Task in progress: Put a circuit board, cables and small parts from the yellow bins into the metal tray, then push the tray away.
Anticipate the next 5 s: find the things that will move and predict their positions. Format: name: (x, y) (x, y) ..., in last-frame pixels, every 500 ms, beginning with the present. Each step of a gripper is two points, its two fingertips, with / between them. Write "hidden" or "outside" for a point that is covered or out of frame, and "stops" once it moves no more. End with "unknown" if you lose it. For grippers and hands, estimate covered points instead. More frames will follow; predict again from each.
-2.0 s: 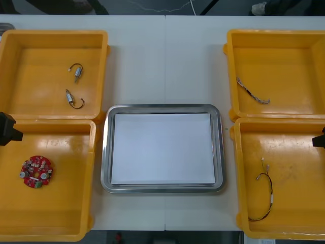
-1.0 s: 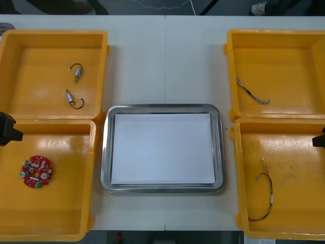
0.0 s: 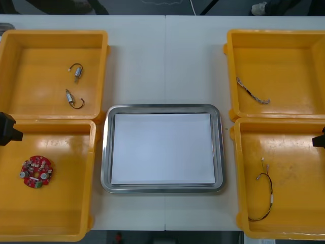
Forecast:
left gripper: (23, 133)/(22, 141) (23, 133)/(22, 141) (23, 133)/(22, 141) (23, 134)/(22, 141) (22, 135)/(21, 143) (26, 143)/(25, 151) (31, 155)/(30, 162) (42, 161)/(41, 169) (53, 167)/(52, 175) stops
right gripper: (312, 138)/(313, 146) (312, 138)/(313, 146) (312, 138)/(313, 146) (312, 138)/(313, 147) (312, 139)/(313, 148) (307, 149)/(307, 157) (299, 164)/(299, 172) (287, 174)/(287, 183) (273, 183)/(274, 192) (270, 189)/(272, 197) (269, 193)/(272, 199)

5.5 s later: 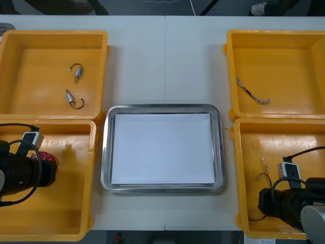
red round circuit board: (42, 167) (28, 160) (14, 152) (58, 140) (95, 144) (118, 155) (126, 163) (129, 165) stops
long multicolored cable: (267, 192) (280, 190) (293, 188) (309, 174) (317, 161) (318, 150) (311, 141) (309, 141) (309, 141) (290, 139) (256, 141)
left gripper: (50, 168)/(48, 176) (36, 160)/(34, 168) (22, 153)/(20, 161) (65, 145)/(61, 152) (101, 151)/(96, 156) (123, 162)/(117, 167) (131, 169)/(125, 174) (134, 170)/(128, 176) (135, 168)/(127, 176) (124, 150)/(115, 159) (102, 124)/(95, 134)
right gripper: (268, 198)/(273, 202) (282, 193)/(286, 196) (297, 188)/(300, 191) (314, 168)/(318, 171) (319, 158)/(323, 161) outside (315, 131)/(318, 133) (313, 130)/(316, 133) (313, 131)/(316, 133) (293, 129)/(296, 132) (258, 133)/(260, 135)

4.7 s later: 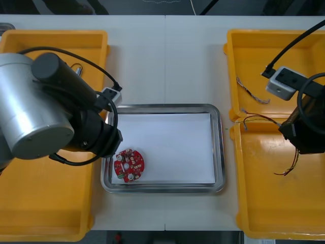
long multicolored cable: (280, 137) (239, 143) (203, 151) (189, 163) (185, 166) stops
small silver part with wire: hidden hidden (72, 100) (72, 100) (72, 100) (71, 99) (66, 94) (71, 91) (92, 100) (118, 123) (124, 131)
left gripper: (117, 141)/(109, 150) (92, 113)/(86, 123) (72, 89)/(67, 99) (71, 82)/(65, 91) (75, 88)/(68, 96) (74, 94)/(67, 100) (67, 90)/(61, 94) (71, 87)/(65, 90) (92, 96)/(86, 99) (119, 120)/(113, 122) (125, 128)/(120, 130)
right gripper: (282, 128)/(285, 131) (242, 135)/(243, 139) (207, 144)/(207, 148) (192, 157)/(192, 160) (189, 158)/(189, 162) (188, 153)/(189, 162) (193, 143)/(195, 151) (204, 120)/(207, 128) (228, 88)/(233, 95) (263, 71)/(267, 79) (273, 79)/(277, 86)

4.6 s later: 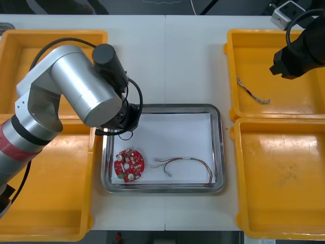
short gray and black cable: (251, 94) (251, 94) (251, 94) (251, 94) (251, 94) (251, 94) (251, 94) (251, 94) (251, 94) (251, 95) (268, 90)
left gripper: (124, 125)/(119, 127) (125, 129)/(120, 131) (127, 128)/(118, 132) (127, 113)/(118, 119) (103, 92)/(96, 99) (87, 78)/(82, 86) (85, 74)/(78, 82) (83, 70)/(75, 77) (83, 70)/(74, 75) (83, 72)/(75, 75) (80, 73)/(73, 75)
right gripper: (270, 68)/(274, 75) (274, 82)/(278, 88) (270, 81)/(274, 88) (262, 87)/(266, 93) (256, 90)/(259, 97) (253, 92)/(253, 99) (252, 92)/(251, 99) (252, 92)/(248, 99) (251, 93)/(248, 98) (251, 94)/(249, 97) (269, 88)/(267, 92)

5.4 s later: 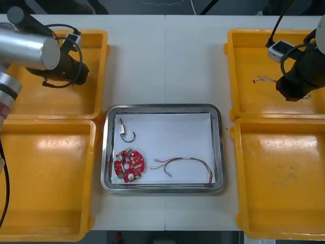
small silver part with wire: (74, 74) (61, 74) (47, 73) (53, 78) (61, 81) (64, 80) (68, 79) (93, 94) (129, 118) hidden hidden
short gray and black cable: (282, 86) (258, 87) (234, 88) (207, 104) (189, 118) (187, 123) (185, 128) stops
left gripper: (78, 74)/(72, 76) (65, 74)/(58, 76) (51, 74)/(45, 75) (57, 78)/(51, 79) (65, 81)/(58, 82) (68, 81)/(61, 82) (71, 80)/(65, 81) (97, 95)/(91, 96) (133, 119)/(127, 119) (143, 127)/(137, 127) (145, 129)/(139, 129)
right gripper: (283, 84)/(281, 88) (260, 86)/(259, 90) (238, 88)/(237, 91) (211, 104)/(210, 107) (195, 117)/(194, 122) (198, 123)/(197, 129) (200, 128)/(200, 136) (212, 111)/(215, 118) (238, 84)/(242, 91) (282, 101)/(284, 109) (303, 127)/(304, 135)

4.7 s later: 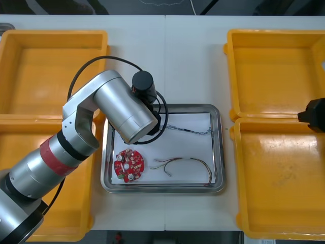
left gripper: (145, 128)/(139, 128) (146, 130)/(139, 130) (150, 125)/(140, 126) (121, 96)/(116, 104) (77, 95)/(76, 104) (42, 115)/(42, 123) (23, 141)/(23, 149) (16, 155)/(15, 163) (18, 150)/(17, 158) (20, 145)/(20, 153) (23, 144)/(22, 152)
right gripper: (298, 113)/(299, 121) (307, 136)/(308, 144) (305, 139)/(305, 147) (306, 140)/(307, 148) (301, 142)/(303, 150) (253, 147)/(257, 155) (204, 162)/(207, 170) (174, 174)/(175, 183) (168, 179)/(168, 188) (161, 185)/(161, 194) (160, 187)/(160, 196)

